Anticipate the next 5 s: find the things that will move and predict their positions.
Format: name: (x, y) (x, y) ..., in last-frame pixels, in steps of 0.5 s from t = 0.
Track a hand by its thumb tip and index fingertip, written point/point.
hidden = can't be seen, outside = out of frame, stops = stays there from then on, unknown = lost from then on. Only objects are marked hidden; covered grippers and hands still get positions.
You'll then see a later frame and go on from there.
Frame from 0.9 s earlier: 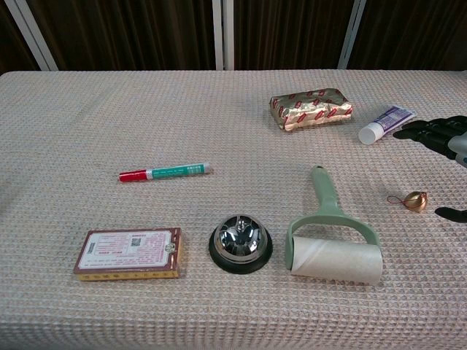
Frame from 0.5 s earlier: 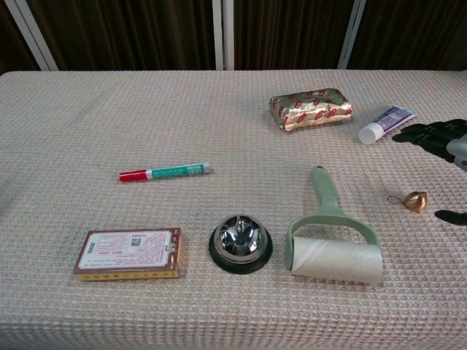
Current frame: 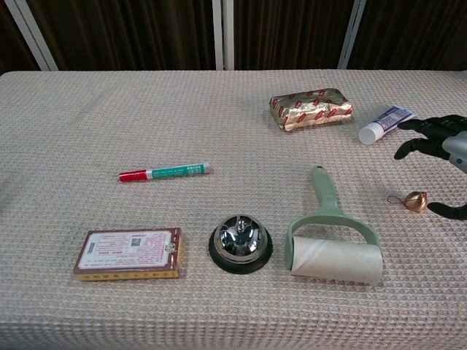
small brass bell with red string: (415, 201) (415, 201) (415, 201) (415, 201) (415, 201) (415, 197) (427, 154) (434, 151) (444, 163) (436, 188) (439, 192)
black five-fingered robot hand: (428, 206)/(396, 157) (424, 204)/(411, 185) (426, 202)/(420, 190) (425, 197)/(420, 190) (424, 195)/(420, 190) (426, 192)/(422, 188) (439, 147)/(433, 144) (446, 144)/(441, 142) (455, 158)/(451, 154) (450, 184)/(446, 181) (451, 195)/(449, 186)

